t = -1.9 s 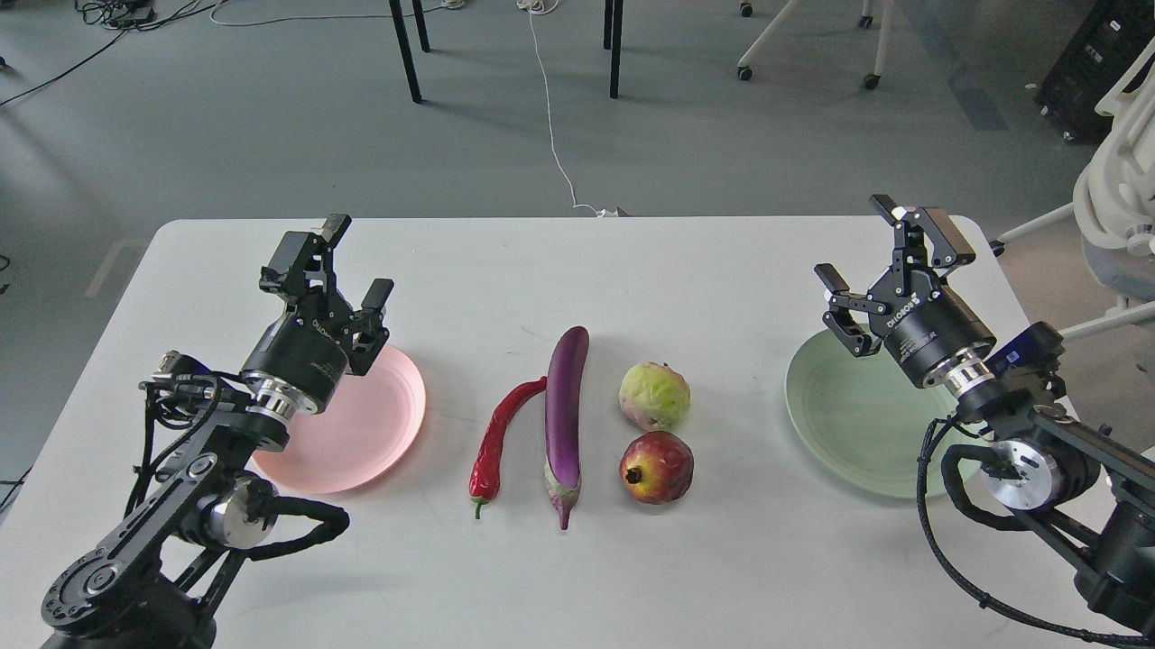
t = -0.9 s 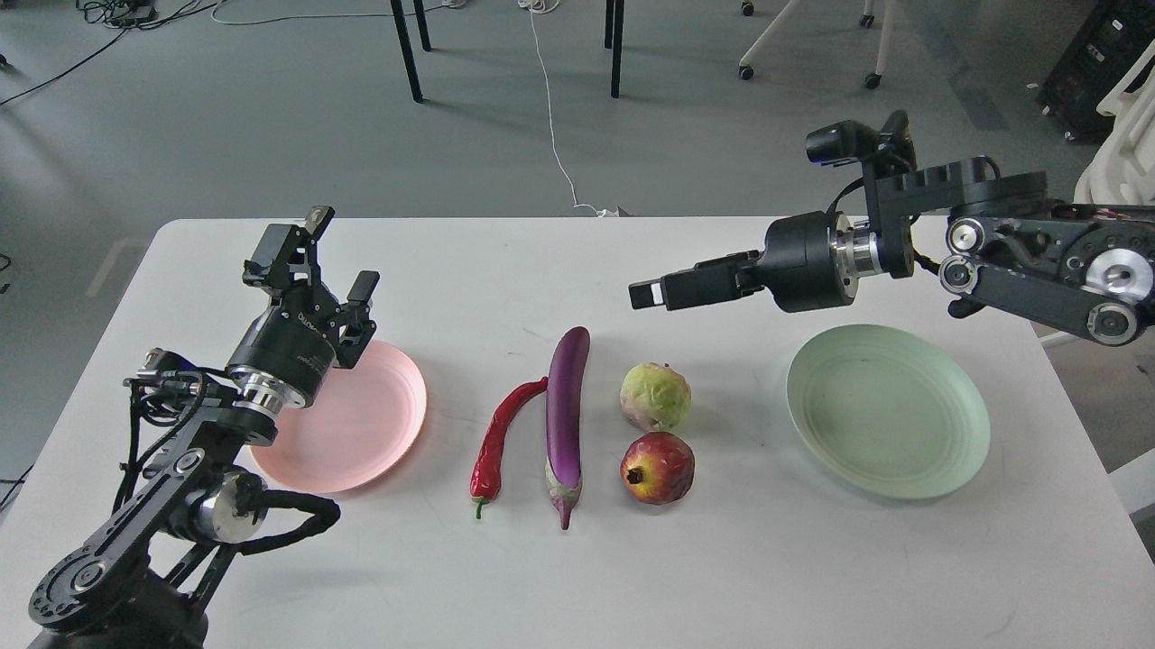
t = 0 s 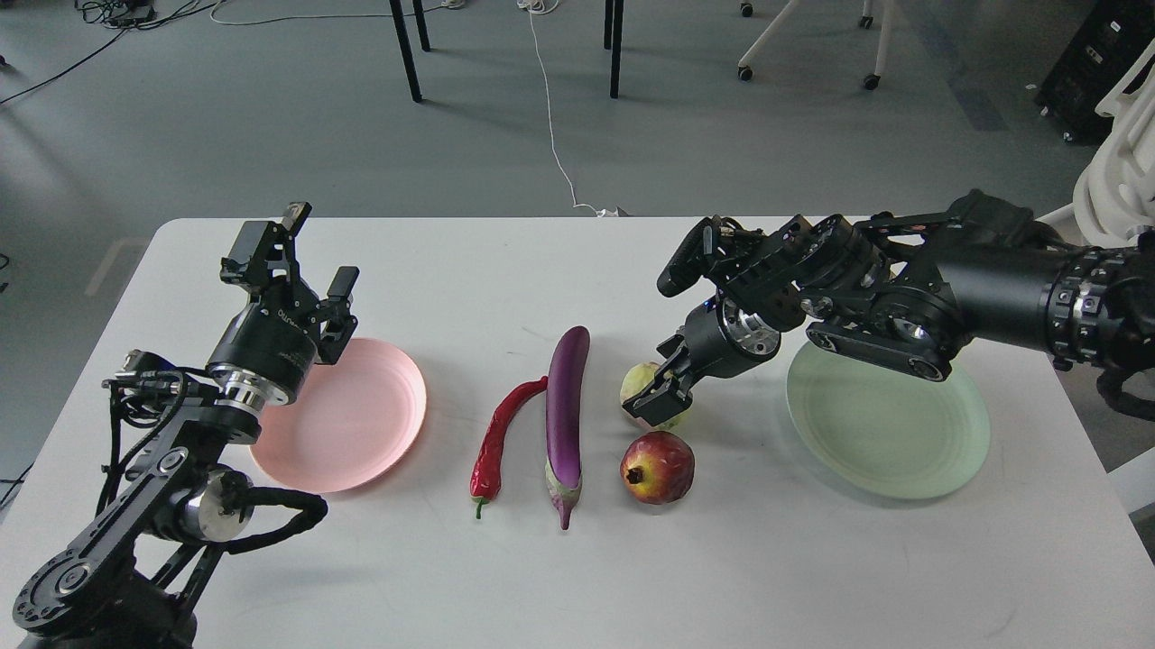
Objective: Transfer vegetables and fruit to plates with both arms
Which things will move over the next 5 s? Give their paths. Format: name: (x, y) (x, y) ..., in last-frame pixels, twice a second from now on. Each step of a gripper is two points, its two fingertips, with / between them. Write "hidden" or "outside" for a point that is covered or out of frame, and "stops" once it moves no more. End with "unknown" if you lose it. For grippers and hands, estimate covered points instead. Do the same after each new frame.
pale green round fruit: (655, 397) (715, 363) (776, 329) (882, 329) (889, 346) (900, 371) (905, 369) (908, 368) (908, 368) hidden hidden
red pomegranate: (657, 467) (657, 467) (657, 467) (657, 467) (657, 467) (657, 467) (657, 467) (656, 467) (677, 460) (776, 425) (878, 397)
robot's left gripper: (309, 207)/(358, 266) (304, 207)/(353, 266) (299, 198)/(349, 257) (303, 201)/(354, 261) (300, 199)/(350, 259) (297, 199)/(348, 258) (297, 200)/(347, 259) (291, 201)/(342, 260) stops
robot's right gripper: (632, 411)/(664, 361) (636, 405)/(651, 381) (713, 333)/(731, 309) (911, 347)/(937, 322) (900, 370)/(944, 327) (816, 332)/(856, 284) (650, 443)/(671, 380) (644, 494)/(663, 431) (628, 492)/(643, 445) (658, 432)/(669, 402) (846, 409)/(862, 376)

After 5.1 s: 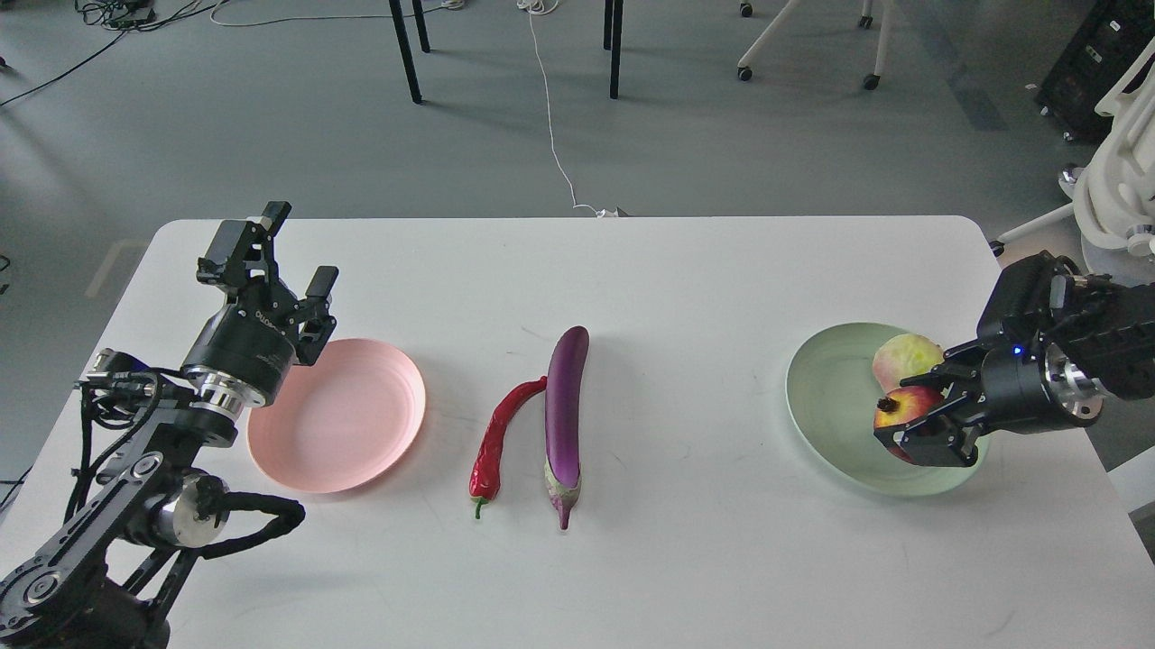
red pomegranate: (911, 424) (901, 440) (883, 438) (875, 447) stops
long purple eggplant: (565, 424) (565, 424) (565, 424) (565, 424) (565, 424) (565, 424) (565, 424) (565, 424) (588, 425) (598, 411) (444, 404)
robot's left gripper: (289, 207)/(338, 266) (291, 206)/(340, 265) (268, 190)/(322, 248) (410, 179)/(433, 229) (612, 376)/(566, 336) (613, 381)/(567, 340) (596, 378)/(548, 341) (597, 385)/(548, 357) (603, 379)/(597, 377) (638, 343)/(631, 344) (498, 280)/(490, 280)
robot's right gripper: (879, 436)/(900, 398) (883, 453)/(917, 400) (805, 277)/(847, 267) (916, 114)/(879, 188) (1041, 174)/(974, 239) (1048, 182)/(982, 247) (1046, 183)/(979, 247) (1046, 183)/(980, 247) (1046, 184)/(980, 248) (1044, 188)/(979, 252) (1040, 191)/(975, 255)

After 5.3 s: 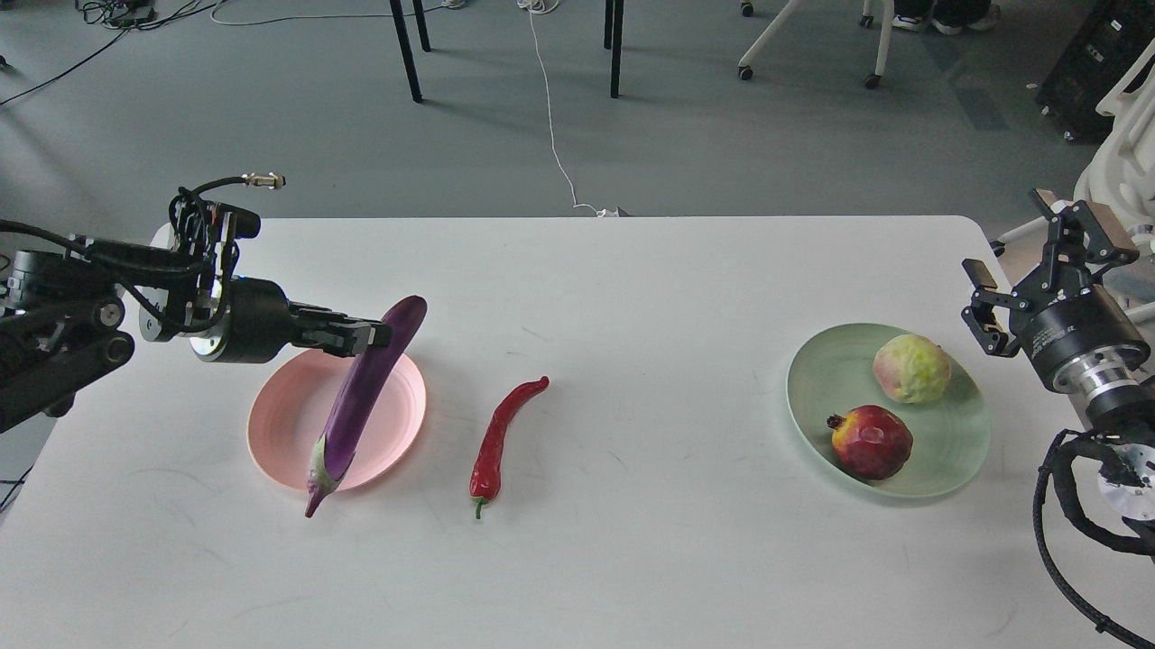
long purple eggplant: (359, 400) (315, 406) (296, 402) (300, 402) (309, 404) stops
red chili pepper: (498, 442) (498, 442) (498, 442) (498, 442) (498, 442) (499, 443) (509, 449) (433, 413) (383, 414) stops
robot's left gripper: (391, 337)/(382, 335) (360, 347)/(309, 337) (438, 350)/(393, 326) (539, 441)/(513, 378) (538, 432)/(507, 378) (529, 448)/(504, 405) (524, 439)/(521, 435) (486, 370)/(482, 366) (423, 397)/(377, 369) (399, 98)/(394, 158) outside
robot's right gripper: (1037, 192)/(972, 255) (1033, 193)/(969, 257) (1035, 192)/(970, 256) (1033, 201)/(969, 264) (1037, 199)/(973, 262) (1035, 200)/(971, 263) (1034, 203)/(970, 265) (1033, 204)/(970, 266) (1025, 206)/(961, 268) (1040, 158)/(972, 225) outside/(960, 75)

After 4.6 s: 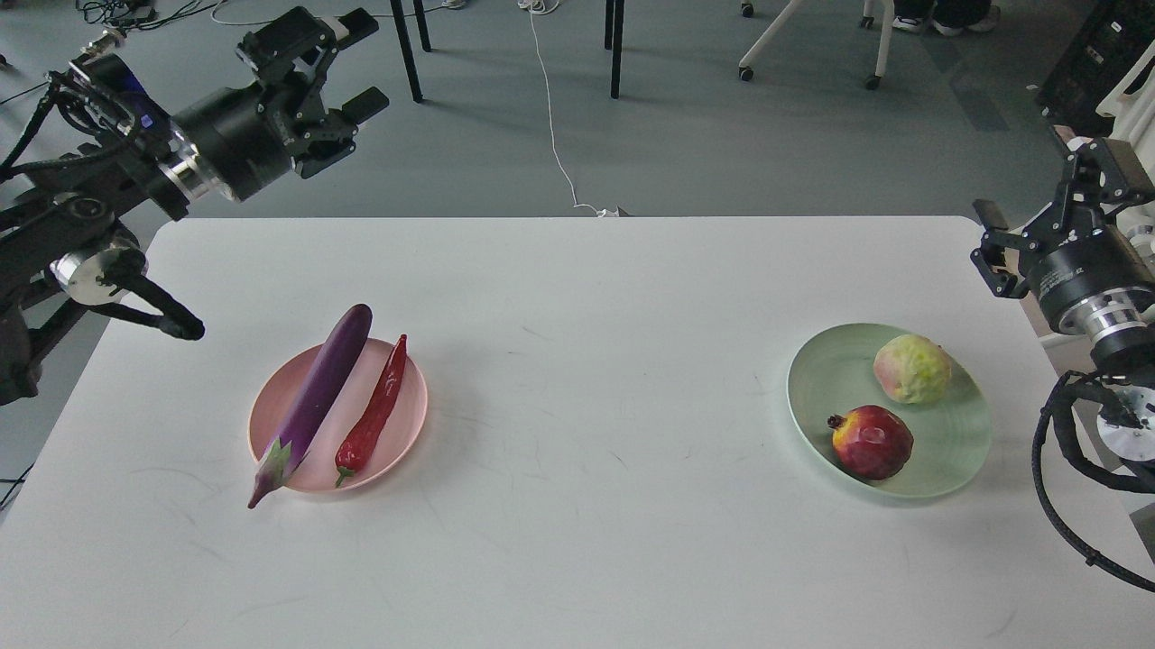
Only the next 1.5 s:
robot's left gripper: outside/(380, 69) outside/(379, 17) (337, 50)/(402, 115) unknown
robot's right gripper: (1063, 109)/(989, 180) (985, 18)/(912, 92) (879, 65)/(814, 129) unknown

